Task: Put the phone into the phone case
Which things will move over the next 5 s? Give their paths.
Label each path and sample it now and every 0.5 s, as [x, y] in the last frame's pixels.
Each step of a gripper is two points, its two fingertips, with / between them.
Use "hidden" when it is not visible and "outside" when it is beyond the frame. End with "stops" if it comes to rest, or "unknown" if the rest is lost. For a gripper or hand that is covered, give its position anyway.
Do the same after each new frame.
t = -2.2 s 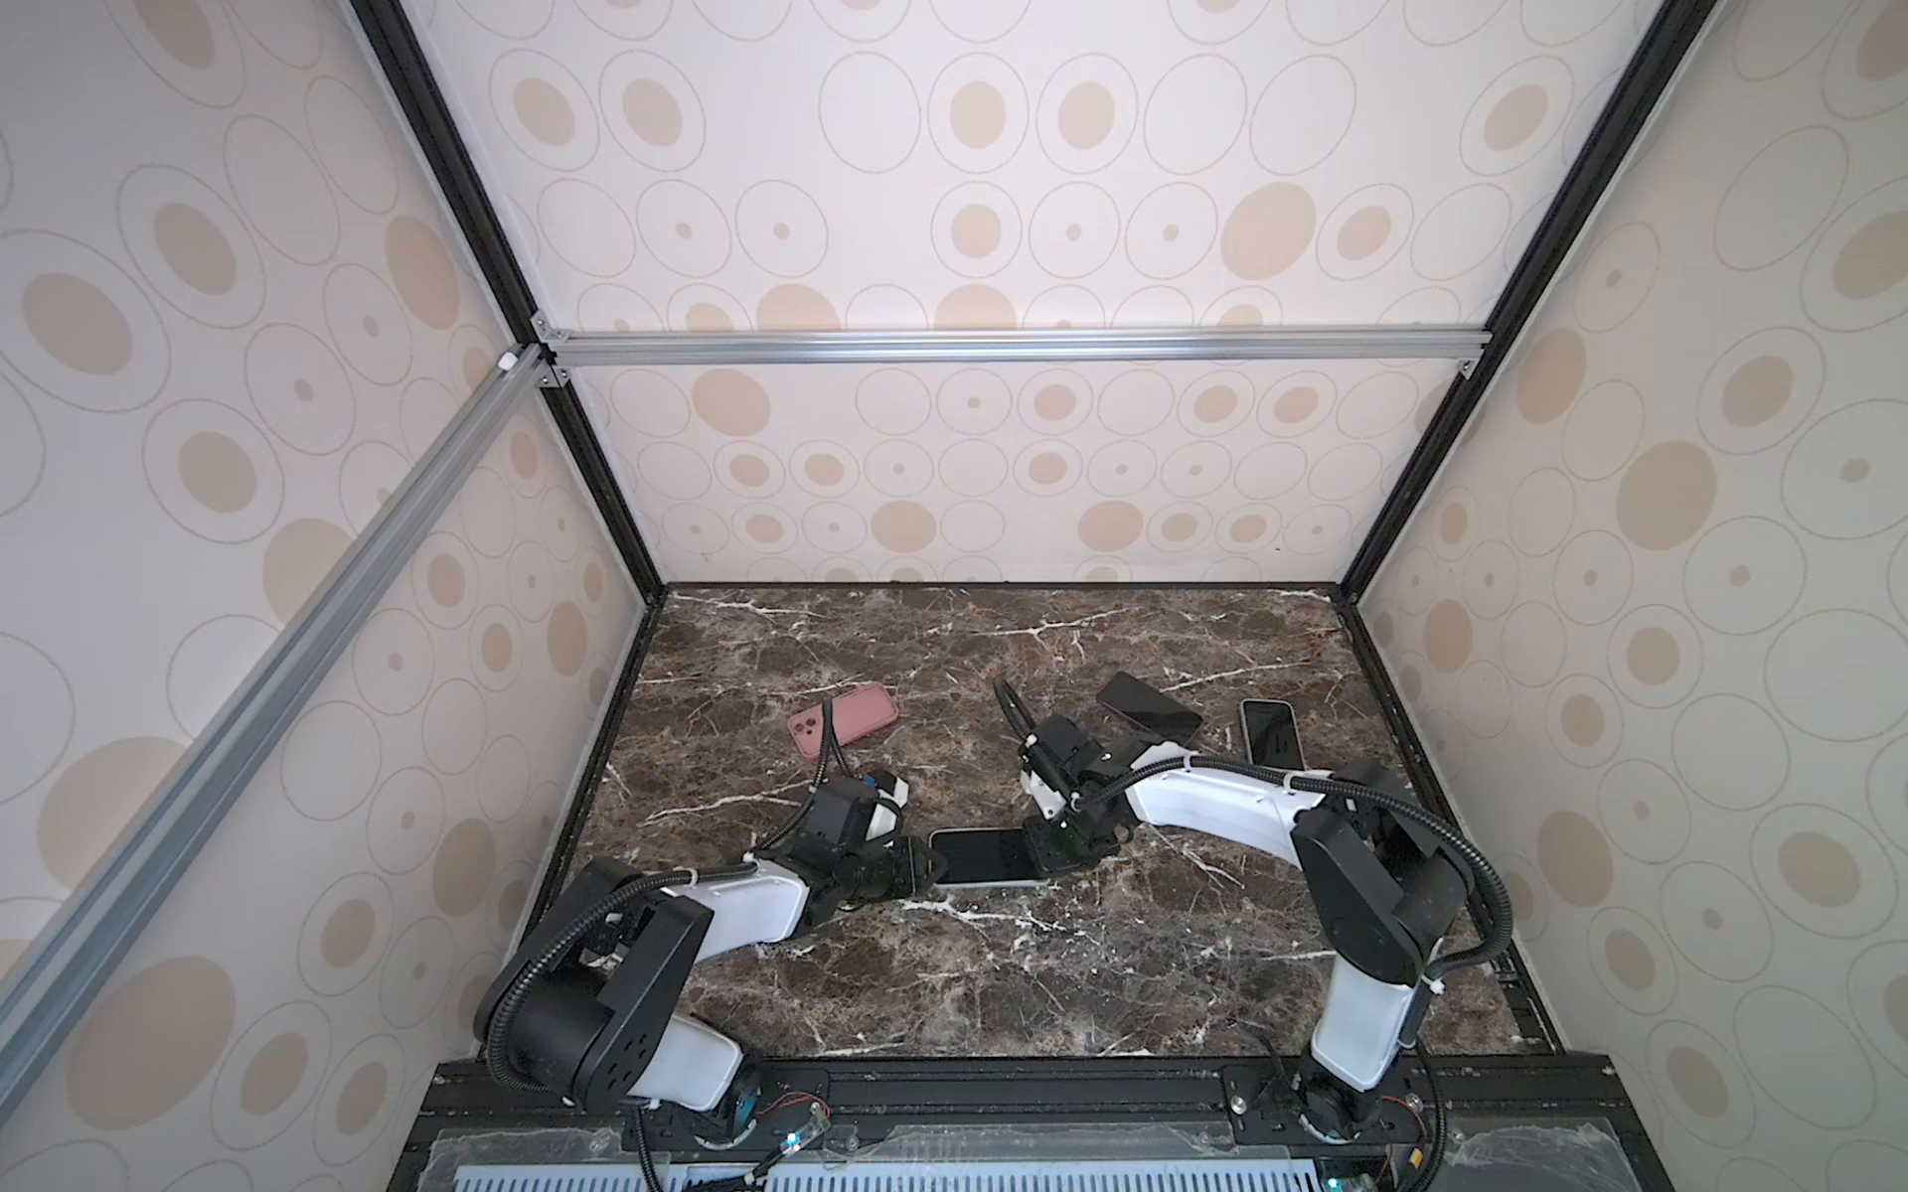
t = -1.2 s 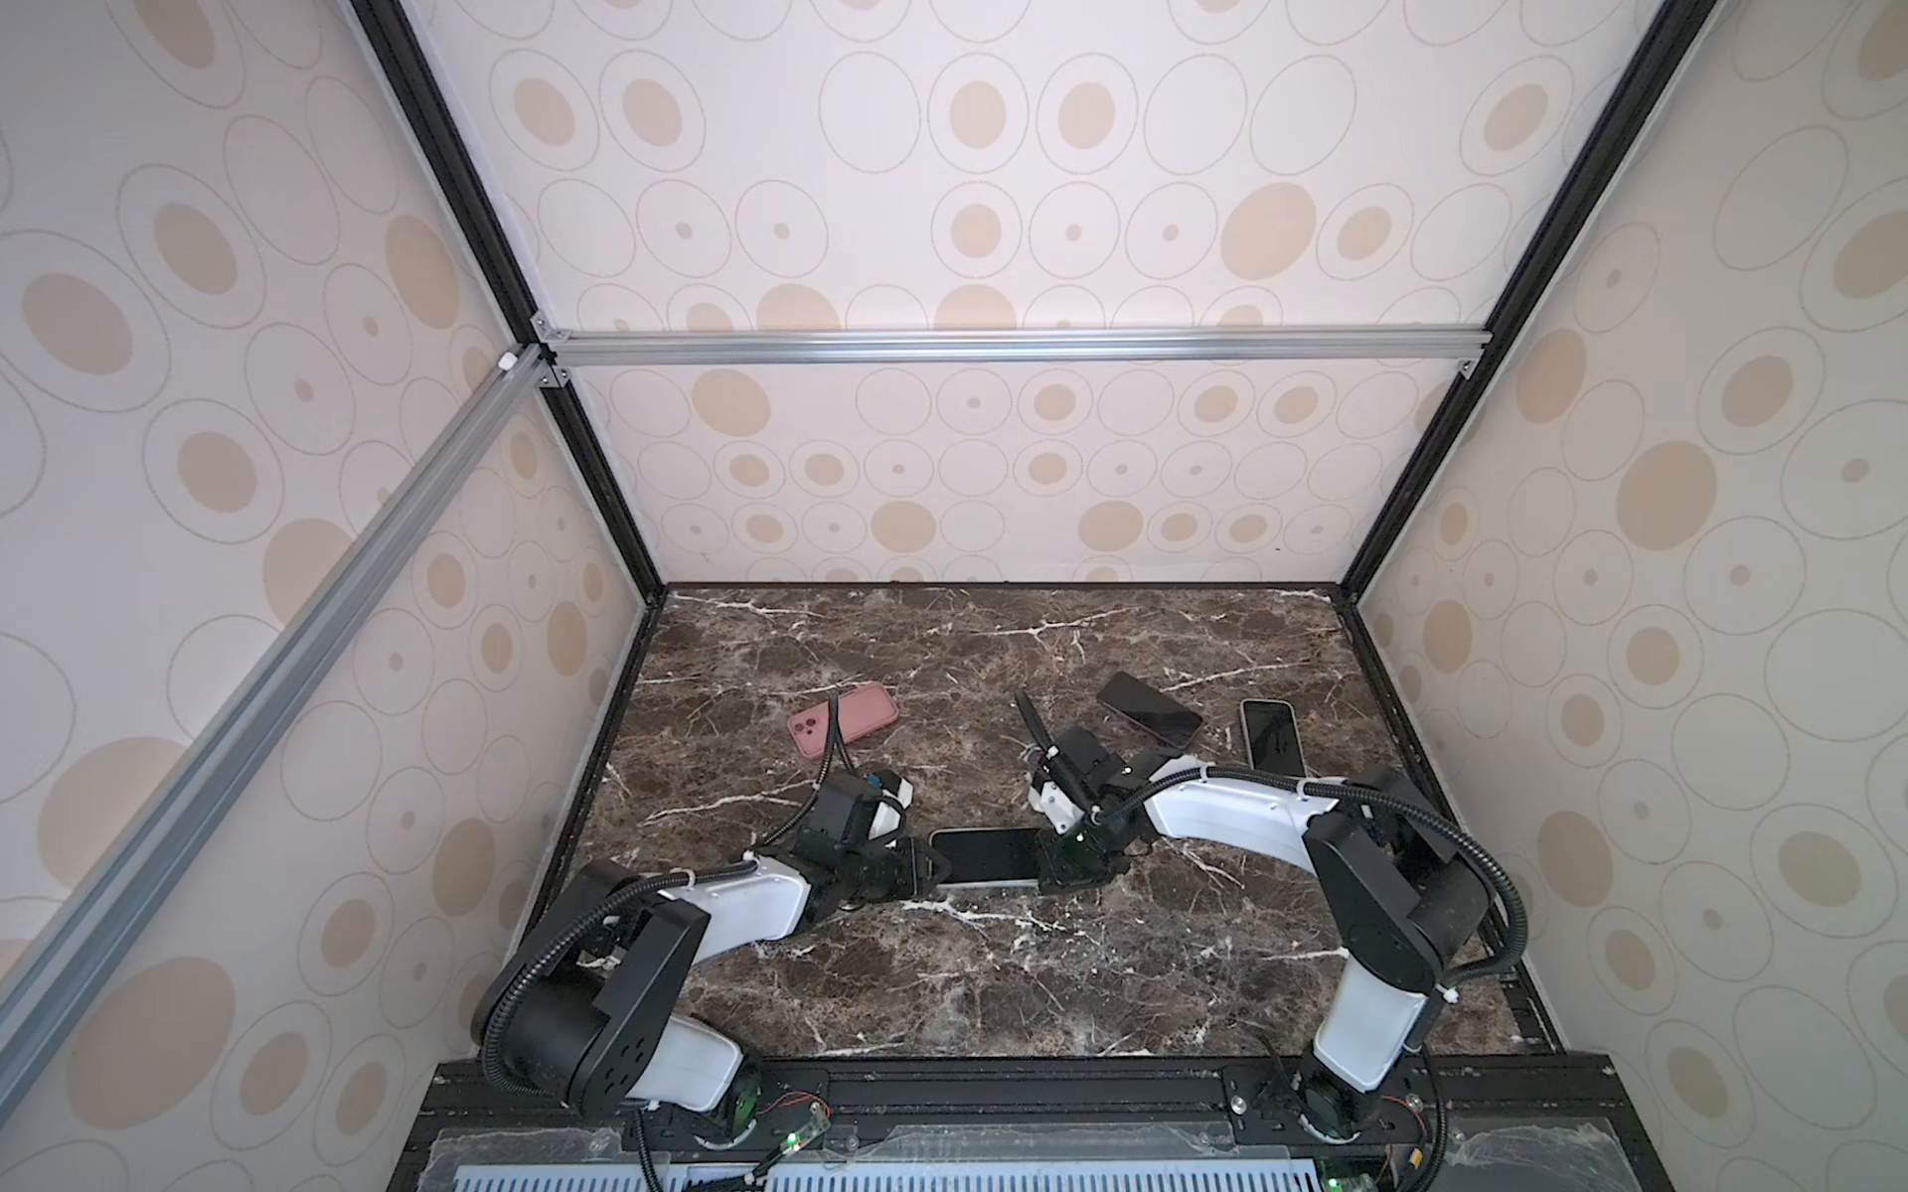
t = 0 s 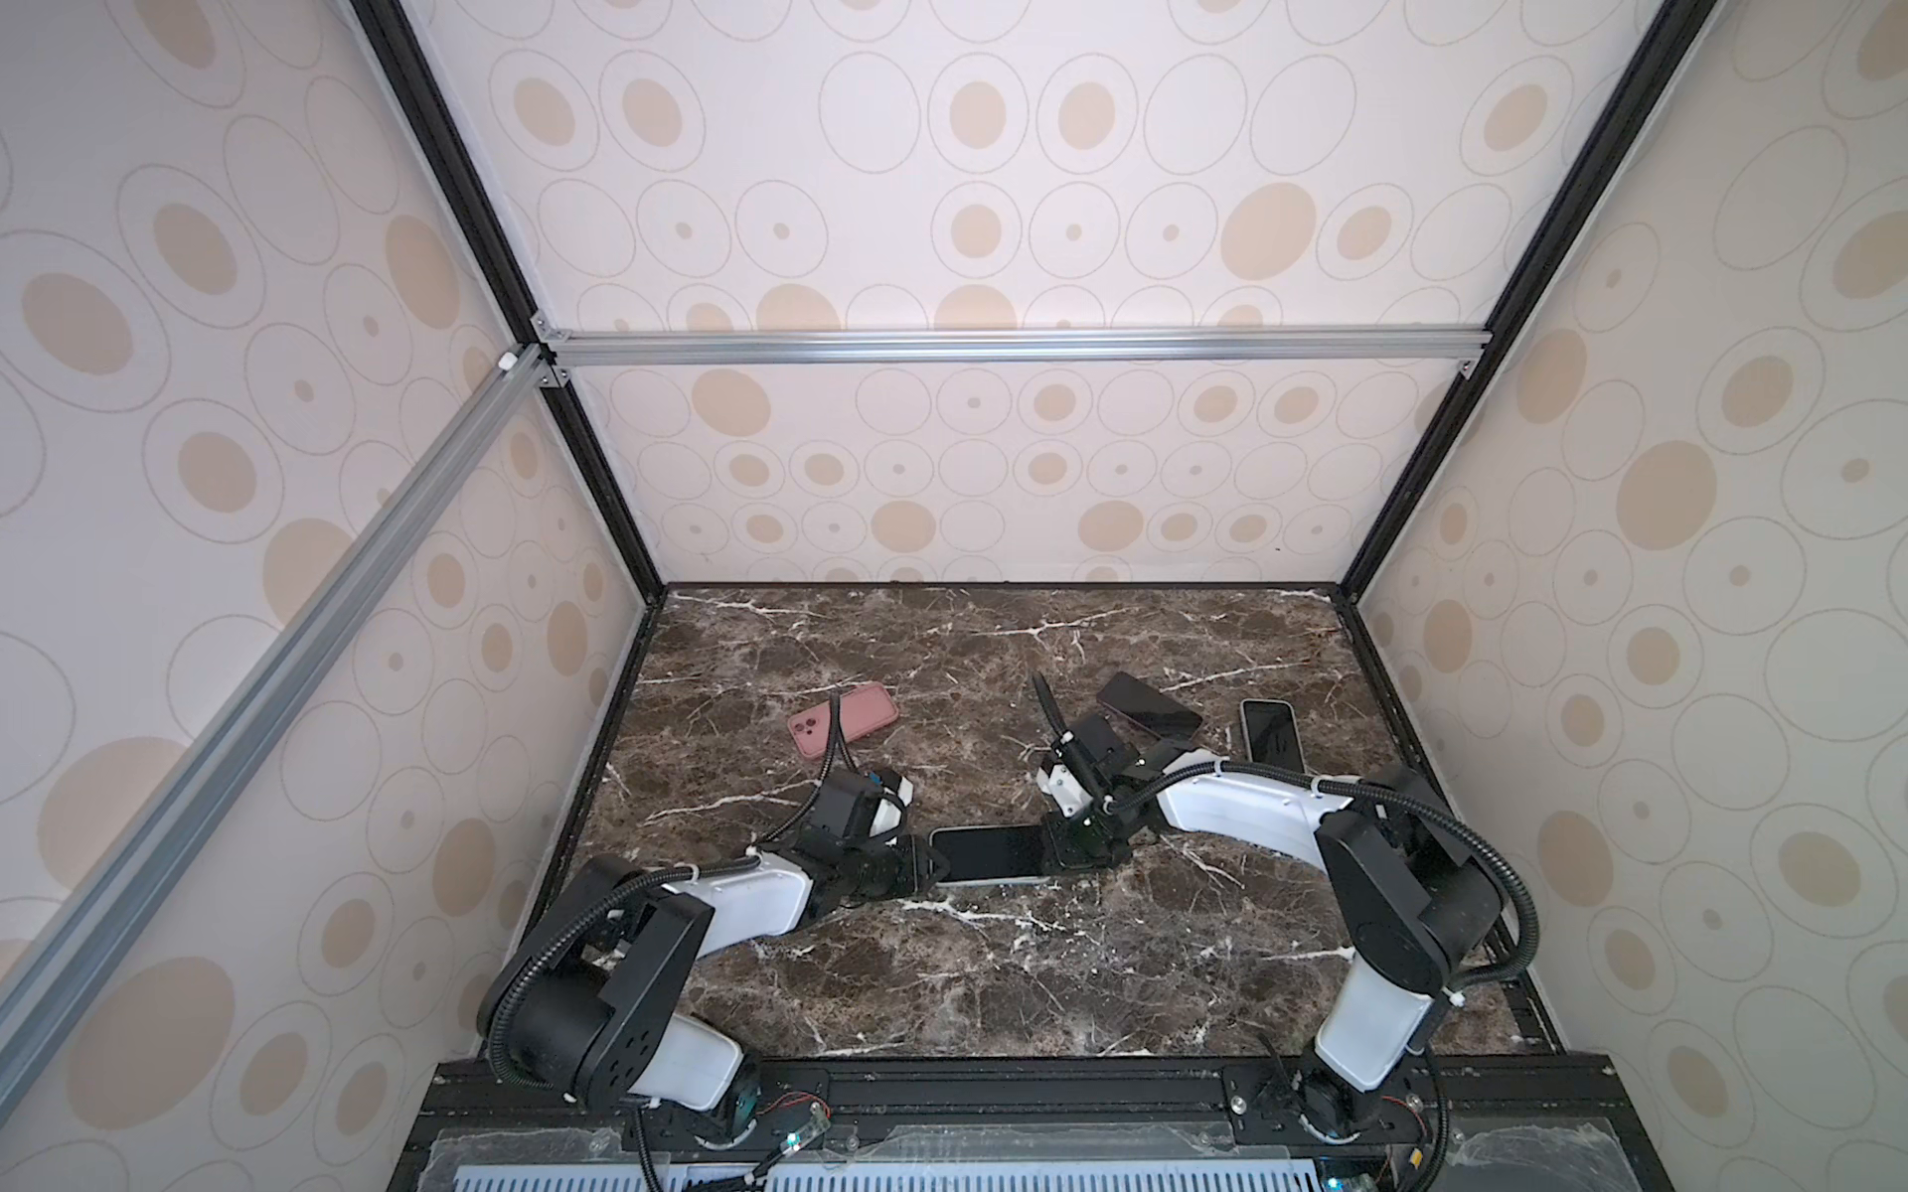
robot's left gripper: [932, 872]/[948, 869] [926, 859]/[942, 857] [918, 851]/[935, 849] [916, 849]/[948, 846] [909, 834]/[936, 832] [921, 828]/[941, 827] [924, 827]/[941, 826] [921, 822]/[936, 821] [920, 820]/[939, 819] [893, 832]/[927, 829] [852, 826]/[918, 819]
robot's right gripper: [1043, 871]/[1051, 870] [1036, 872]/[1041, 872] [1028, 869]/[1036, 869] [1039, 857]/[1055, 855] [1027, 824]/[1038, 824] [1034, 826]/[1045, 825] [1031, 828]/[1039, 828] [1027, 827]/[1033, 827] [1023, 828]/[1036, 825] [1015, 824]/[1040, 814] [996, 837]/[1036, 785]

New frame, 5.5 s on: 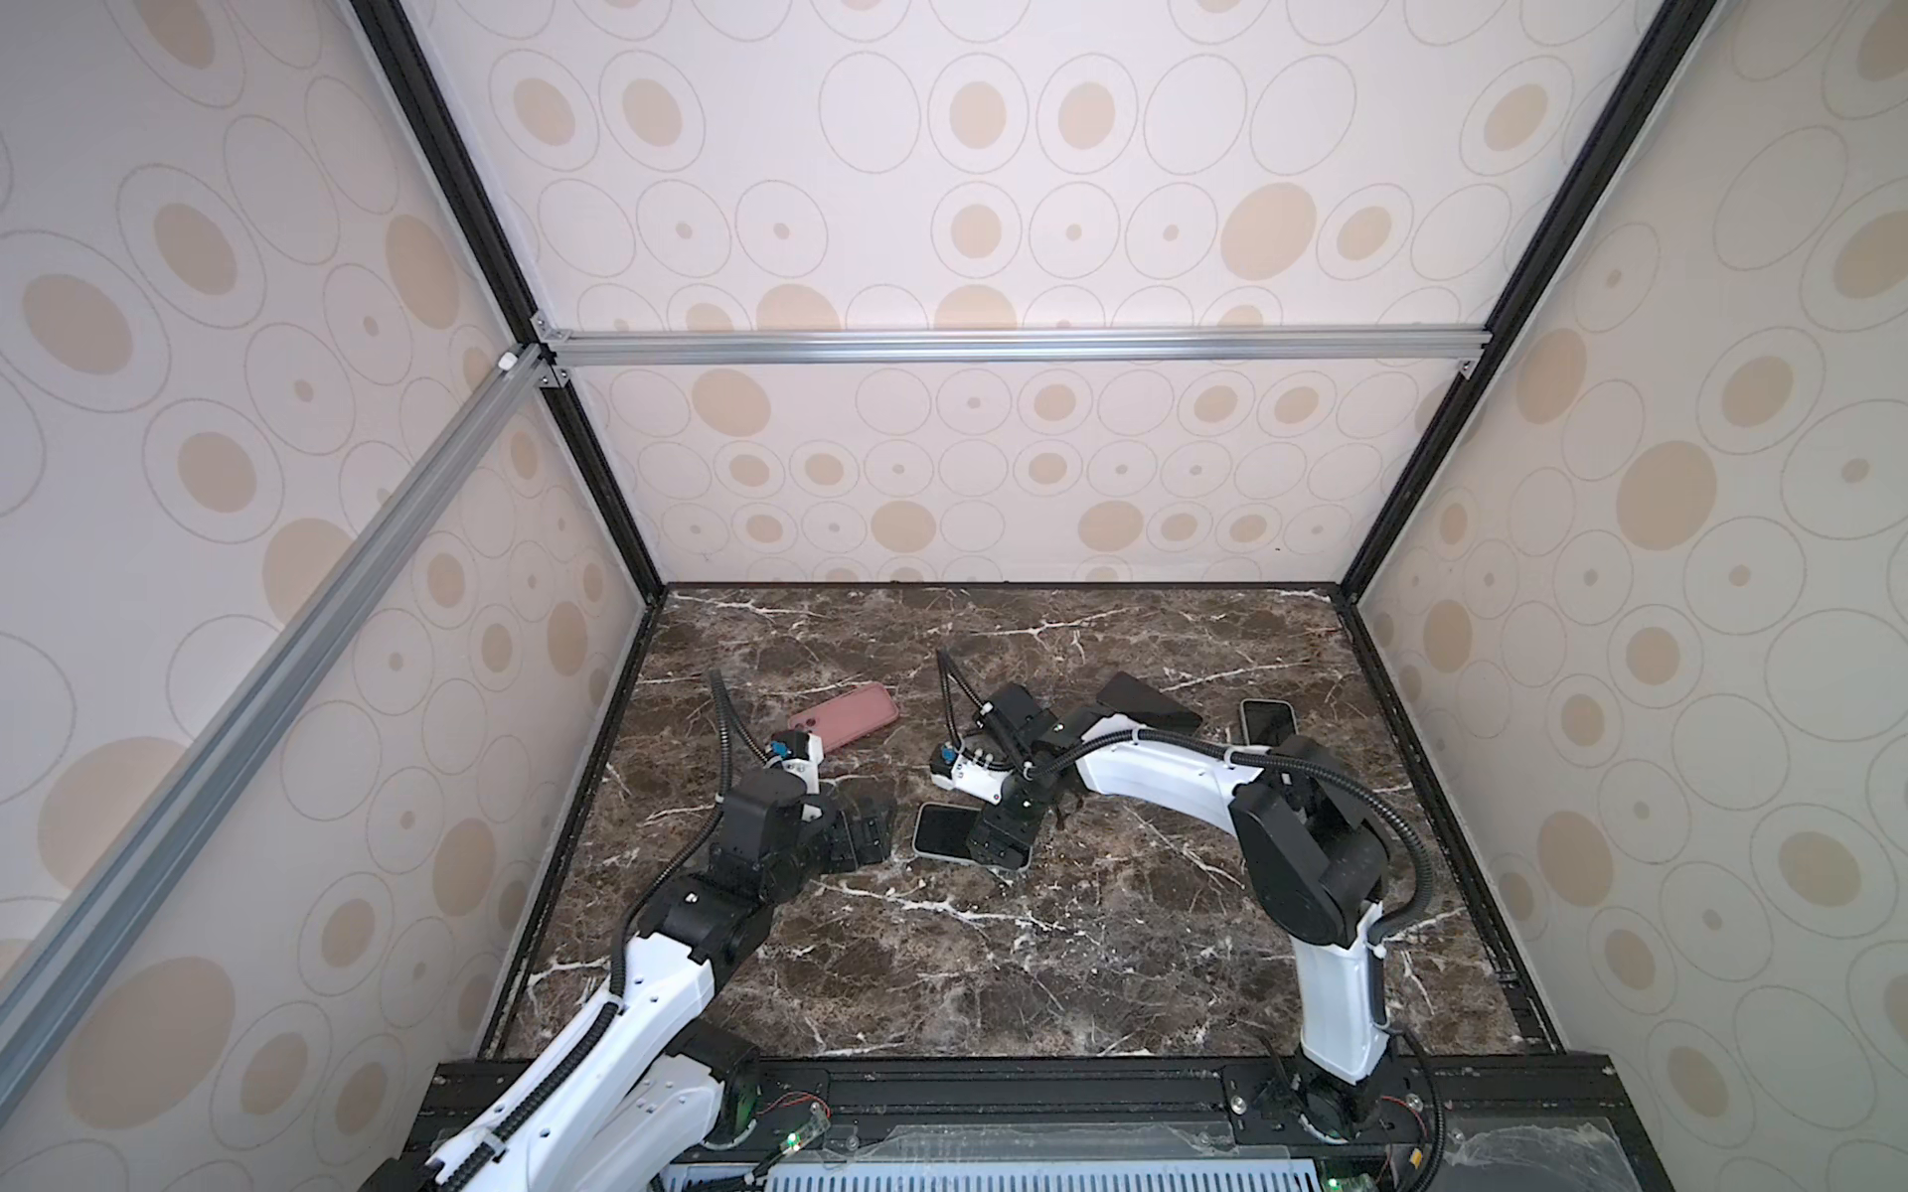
black smartphone: [972, 837] [972, 837] [972, 837] [995, 819] [1054, 773] [1123, 733] [1239, 719] [1310, 733] [1328, 741] stops
light blue phone case: [972, 840] [972, 840] [972, 840] [995, 822] [1054, 776] [1123, 736] [1239, 722] [1310, 736] [1328, 744] stops
robot's right gripper: [978, 860]/[1004, 799] [973, 872]/[995, 809] [973, 865]/[991, 816] [974, 860]/[1000, 817] [1008, 810]/[1044, 779] [1110, 744]/[1158, 728] [1214, 729]/[1268, 726] [1280, 741]/[1337, 743] [1306, 741]/[1362, 746] stops

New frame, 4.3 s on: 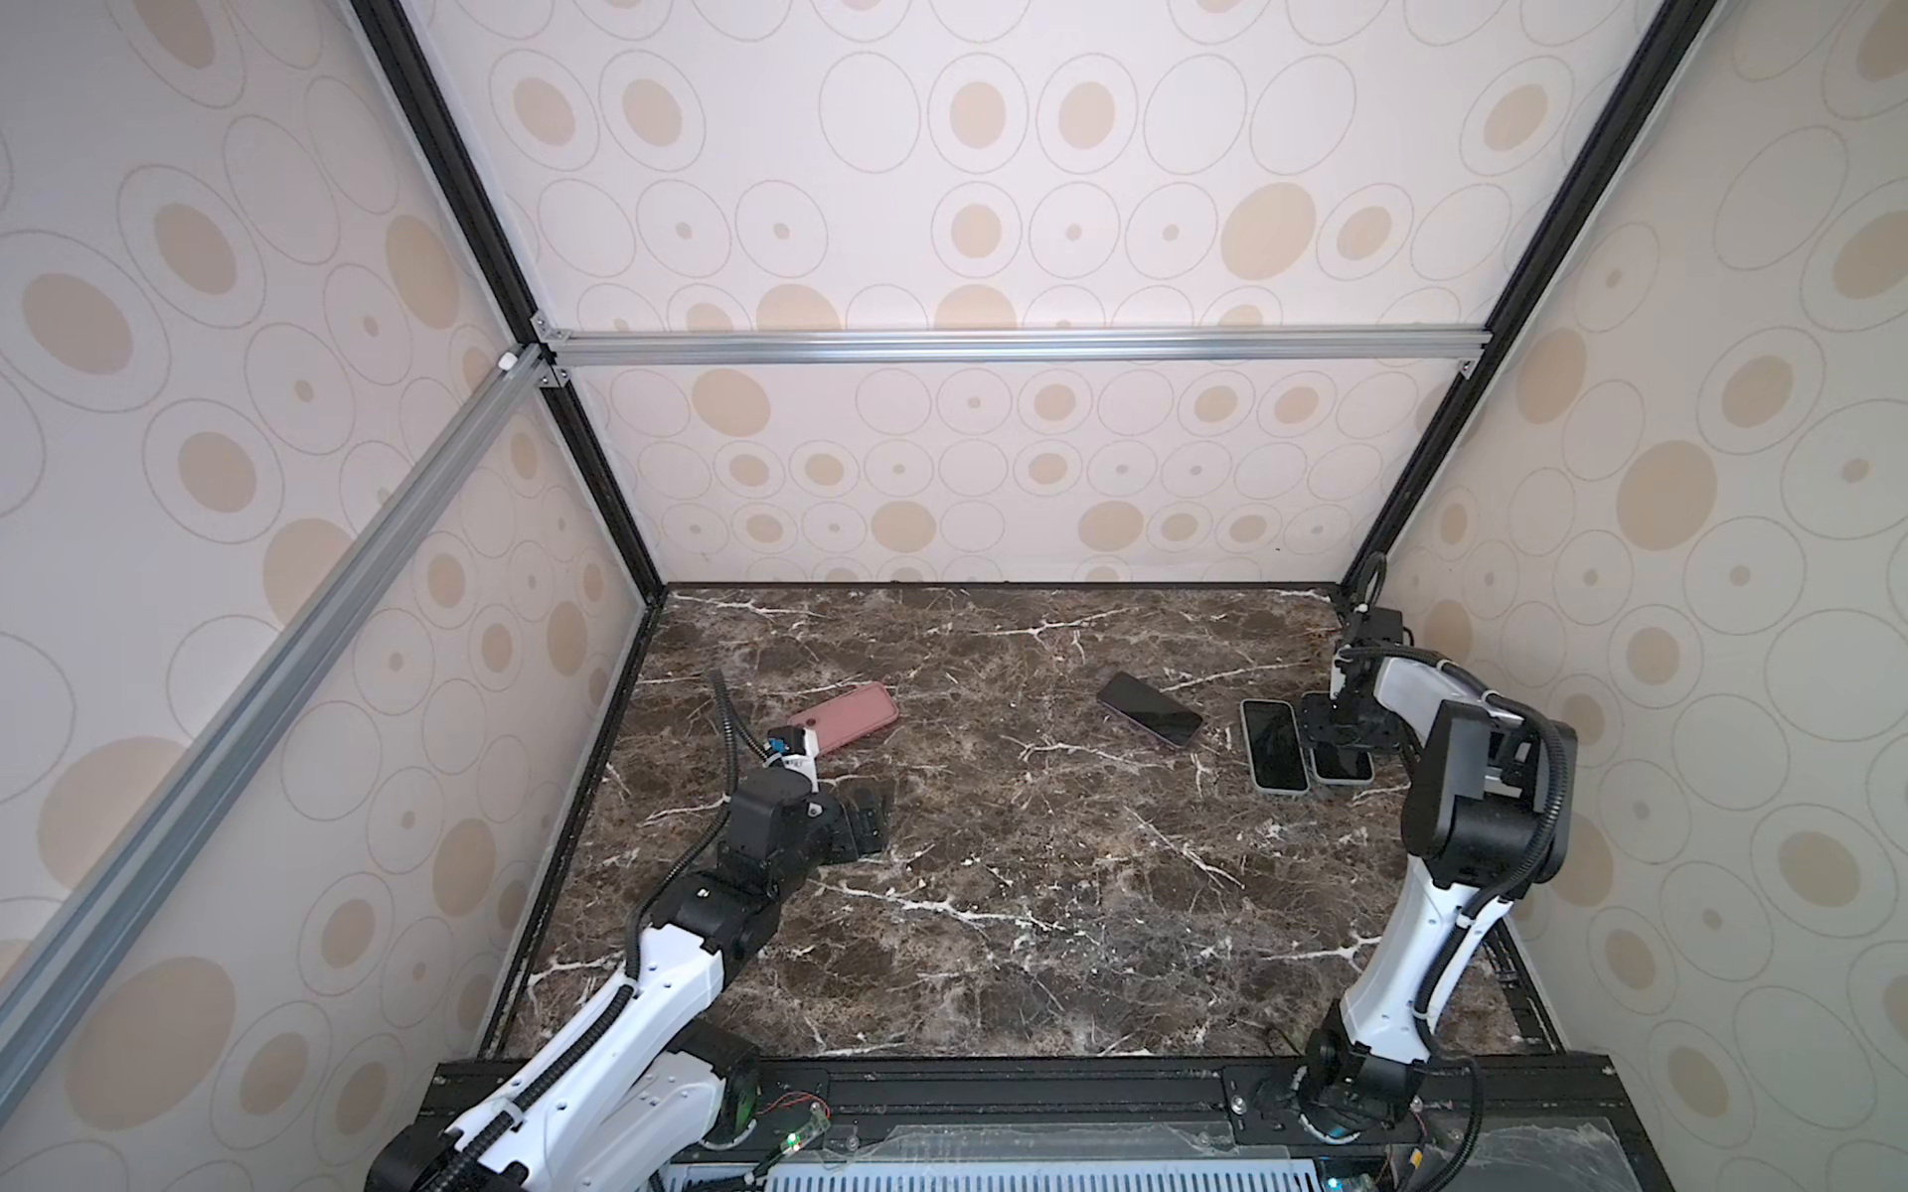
robot's left gripper: [810, 802]/[884, 793] [807, 800]/[881, 790] [807, 800]/[880, 790] [804, 802]/[878, 791] [793, 775]/[863, 757] [764, 760]/[822, 740] [771, 752]/[816, 735] [777, 751]/[807, 740] [786, 750]/[800, 745] stops
robot's right gripper: [1311, 741]/[1366, 746] [1308, 747]/[1363, 753] [1312, 751]/[1370, 758] [1308, 753]/[1375, 763] [1244, 707]/[1311, 710] [1153, 727]/[1210, 725] [1094, 762]/[1145, 752] [1086, 771]/[1133, 762] stops

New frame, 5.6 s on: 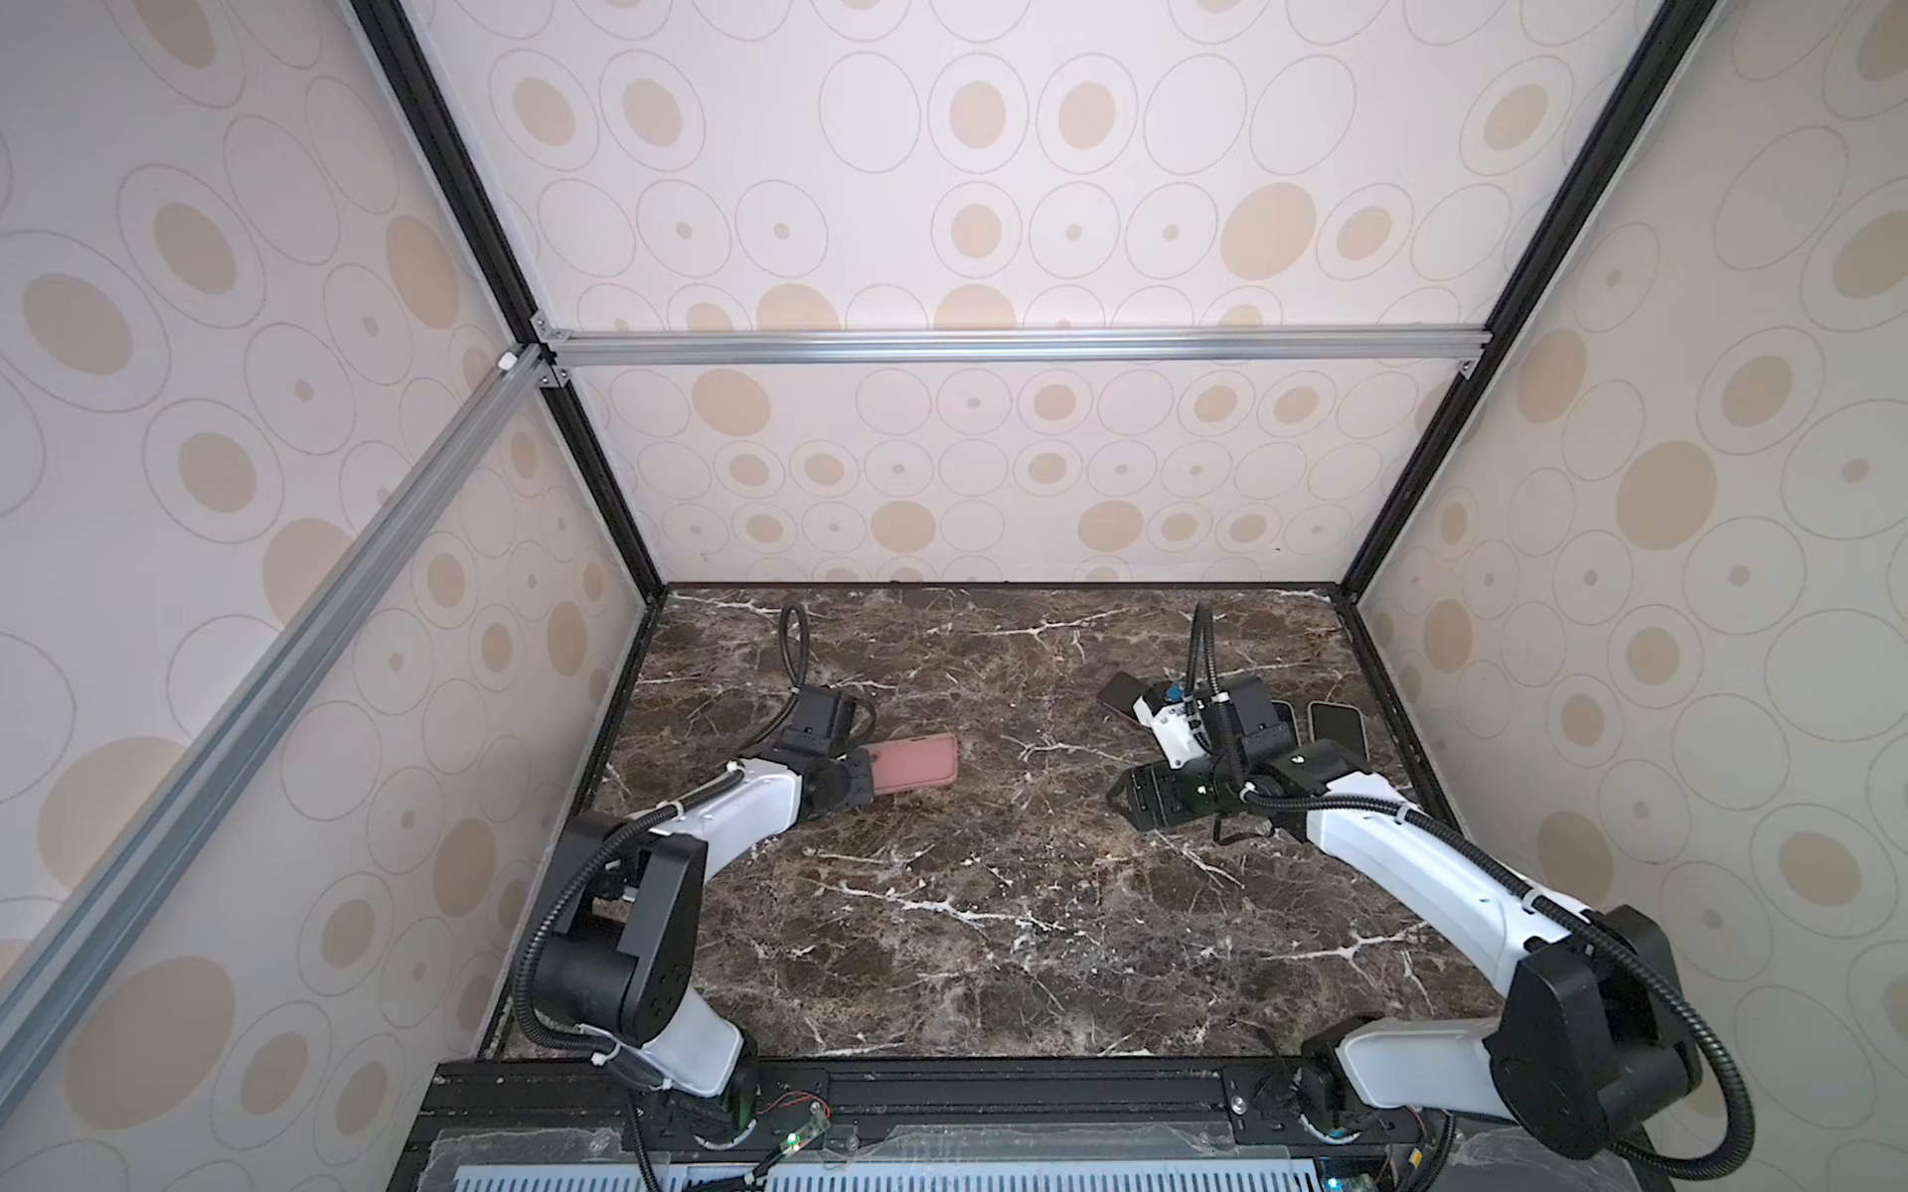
pink phone case: [903, 763] [939, 826] [978, 855] [994, 864] stops
robot's left gripper: [844, 782]/[846, 781] [875, 837]/[878, 837] [914, 869]/[917, 869] [935, 874]/[952, 873] [917, 858]/[969, 856] [863, 830]/[940, 829] [842, 830]/[922, 832] [834, 835]/[914, 836] [833, 835]/[913, 836] [842, 835]/[922, 837] [871, 833]/[945, 837]
robot's right gripper: [1110, 800]/[1160, 786] [1116, 809]/[1166, 795] [1119, 816]/[1169, 801] [1119, 819]/[1169, 805] [1115, 783]/[1178, 754] [1143, 741]/[1196, 707] [1145, 737]/[1193, 705] [1143, 736]/[1186, 708] [1147, 736]/[1183, 714] [1141, 748]/[1178, 726] [1129, 777]/[1169, 759]

